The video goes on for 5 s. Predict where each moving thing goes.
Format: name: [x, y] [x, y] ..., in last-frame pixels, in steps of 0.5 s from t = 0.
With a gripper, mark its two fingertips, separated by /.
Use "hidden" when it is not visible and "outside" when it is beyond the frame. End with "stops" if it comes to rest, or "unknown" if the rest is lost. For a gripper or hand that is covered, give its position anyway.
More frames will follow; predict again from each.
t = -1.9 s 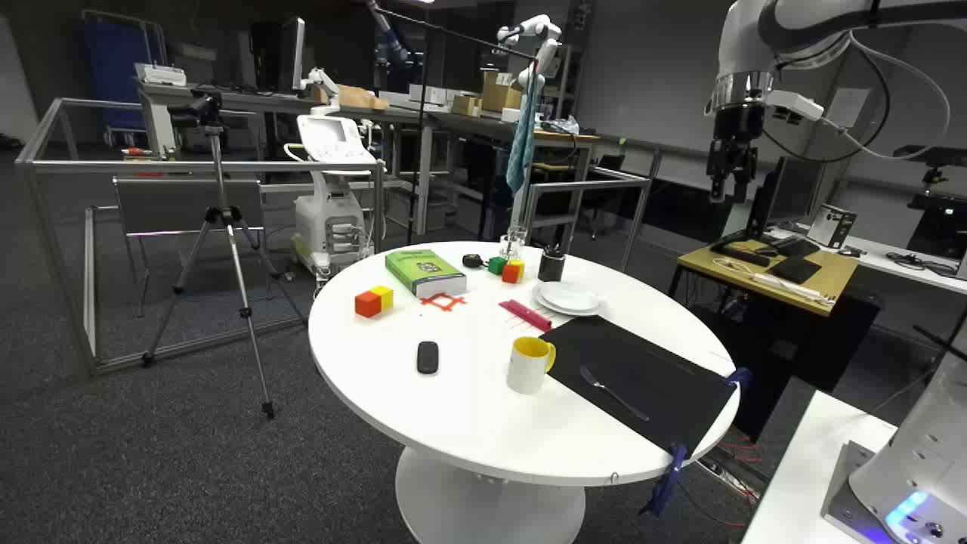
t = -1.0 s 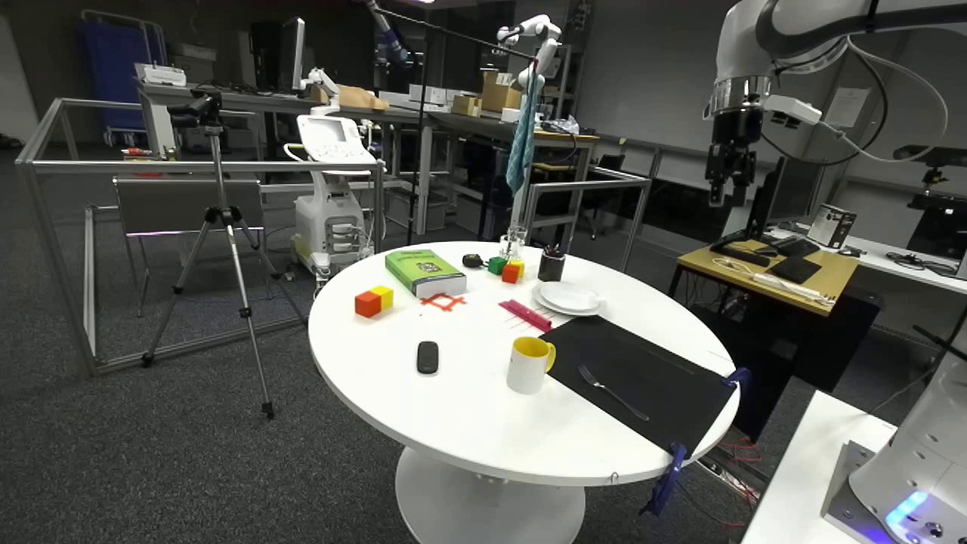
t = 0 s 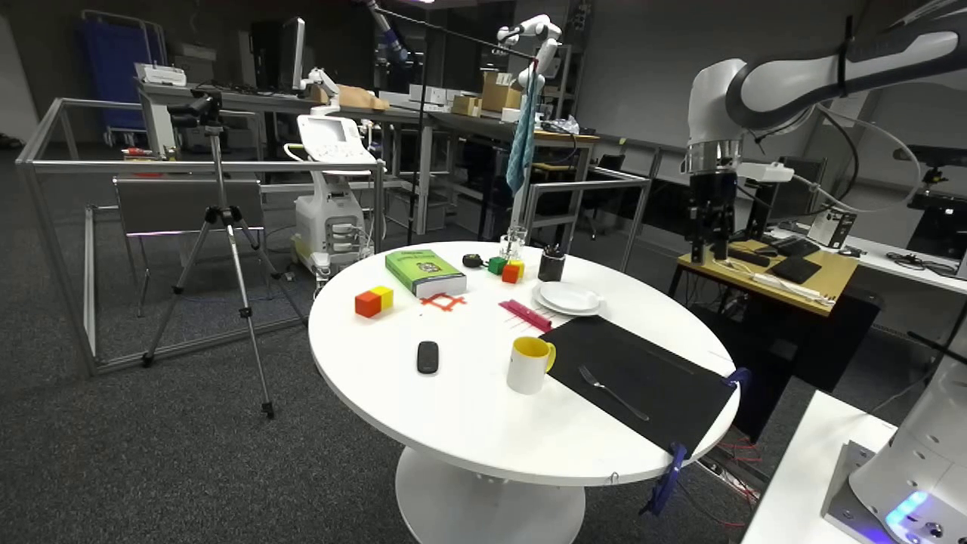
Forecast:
gripper: [718, 259]/[698, 265] [716, 282]/[694, 289] [709, 304]/[685, 311] [709, 331]/[690, 347] [706, 343]/[688, 363] [699, 346]/[674, 358] [699, 346]/[674, 358] [684, 343]/[654, 352] [676, 354]/[645, 363] [659, 365]/[630, 373] [643, 378]/[615, 387]

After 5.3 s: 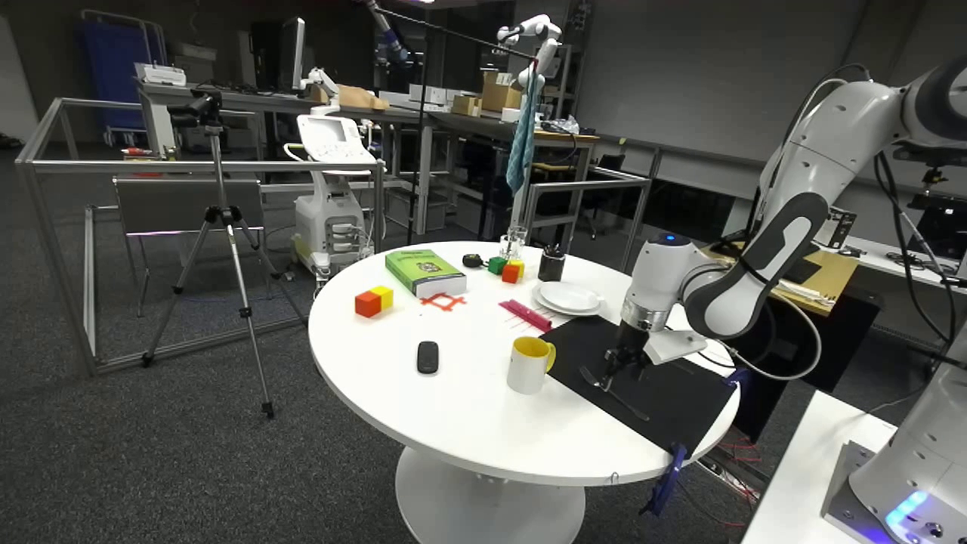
silver fork: [612, 393] [612, 393] [612, 393] [612, 393] [613, 393] [617, 390] [627, 369] [638, 336] [648, 311] [653, 301] [653, 301]
gripper: [631, 379]/[603, 388] [616, 382]/[588, 391] [611, 383]/[582, 394] [612, 382]/[586, 393] [606, 387]/[597, 391] [608, 387]/[606, 388] [617, 366]/[615, 367] [629, 330]/[627, 331] [642, 302]/[640, 303] stops

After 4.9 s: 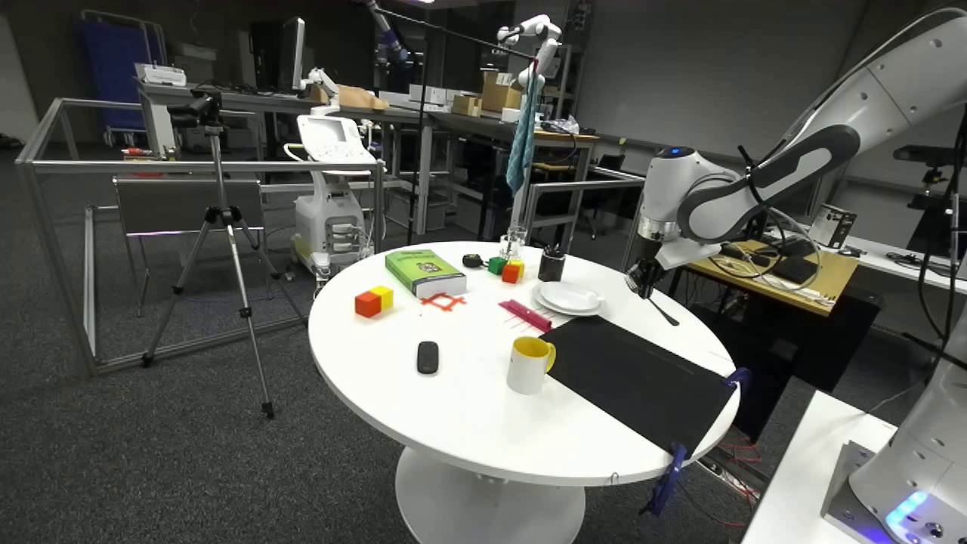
silver fork: [653, 301] [651, 302] [633, 292] [608, 279] [593, 270] [589, 273] [586, 278] [586, 283] [586, 292] stops
gripper: [644, 296]/[642, 297] [644, 296]/[642, 297] [628, 286]/[626, 286] [604, 274]/[602, 274] [590, 266]/[588, 266] [588, 272]/[586, 272] [587, 276]/[585, 276] [586, 282]/[584, 282] [587, 292]/[585, 292] stops

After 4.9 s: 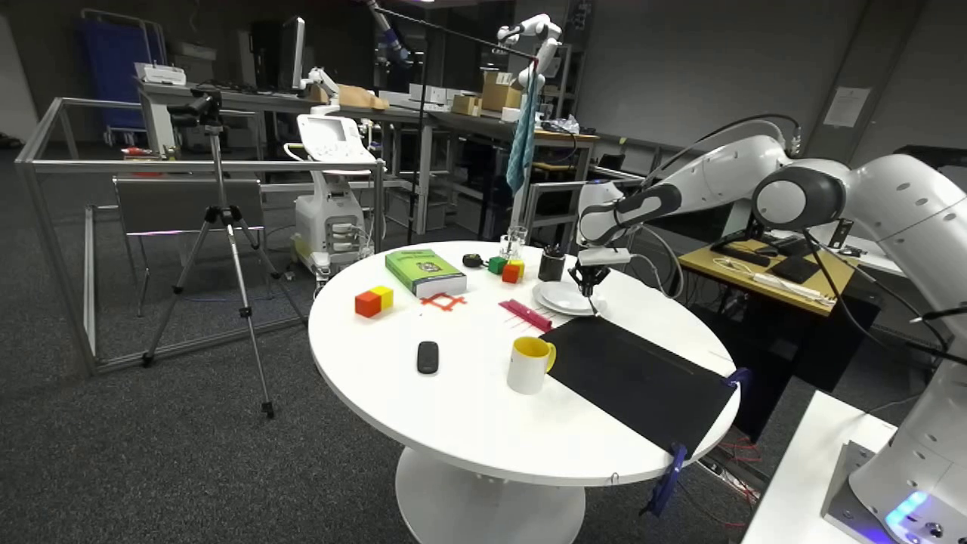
gripper: [588, 296]/[586, 296] [584, 300]/[582, 300] [583, 302]/[577, 302] [589, 296]/[568, 297] [590, 280]/[563, 278] [597, 268]/[569, 266] [617, 268]/[588, 269] [628, 270]/[601, 272] [642, 278]/[617, 279] [689, 289]/[663, 291] [692, 291]/[666, 293]

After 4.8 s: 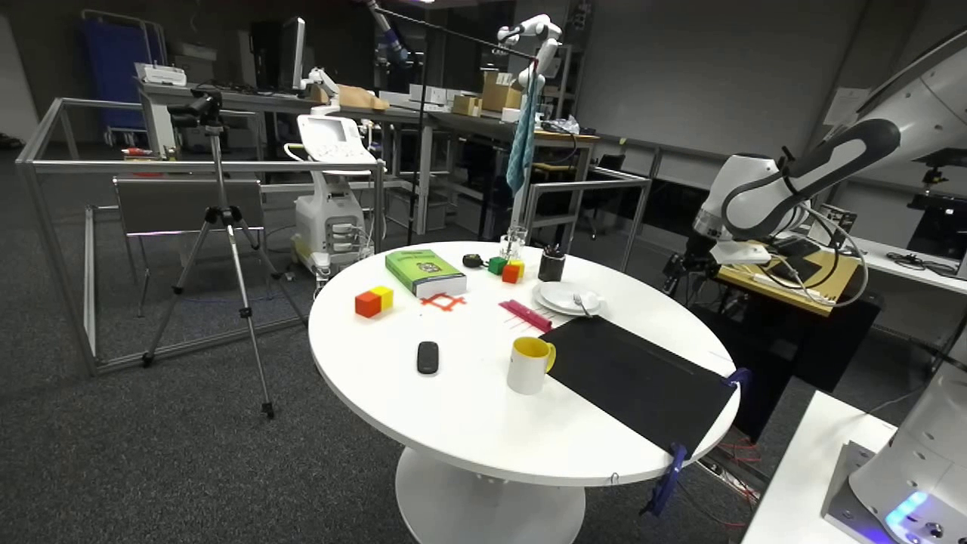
metal table knife: [659, 355] [659, 355] [659, 355] [659, 355] [659, 355] [659, 355] [658, 355] [658, 354] [656, 352] [647, 327] [642, 302]
gripper: [693, 290]/[666, 291] [691, 296]/[665, 298] [688, 309]/[665, 313] [686, 322]/[665, 329] [682, 337]/[662, 344] [678, 346]/[661, 355] [673, 351]/[658, 361] [665, 355]/[659, 360] [662, 354]/[660, 356] [654, 335]/[651, 336] [650, 305]/[647, 306]

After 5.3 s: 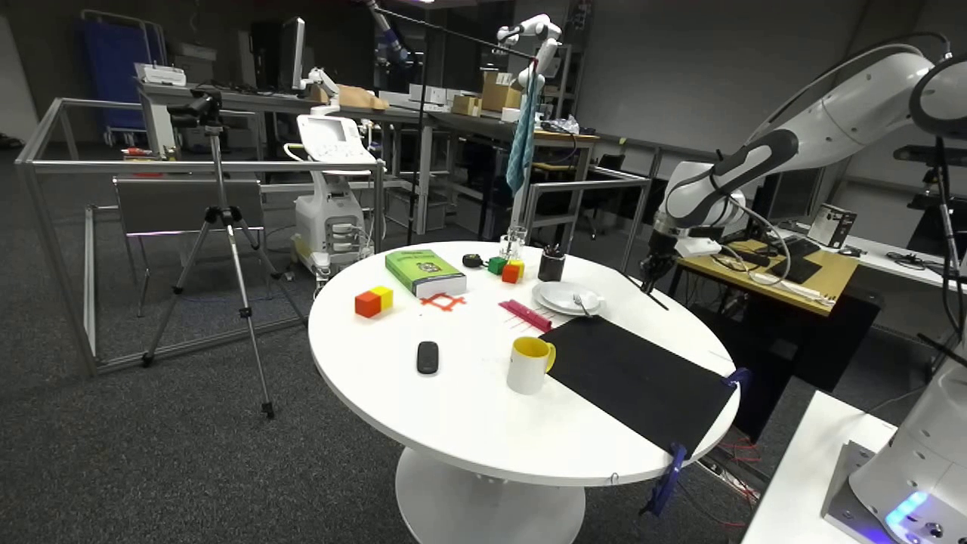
metal table knife: [641, 289] [619, 283] [601, 291] [593, 289] [586, 293] [579, 299] stops
gripper: [647, 291]/[644, 292] [626, 286]/[622, 286] [604, 294]/[600, 294] [598, 291]/[593, 291] [591, 296]/[587, 296] [583, 303]/[579, 302] [583, 305]/[579, 304] [581, 307]/[577, 306] [587, 303]/[569, 300] [585, 277]/[560, 272] [590, 258]/[566, 253]

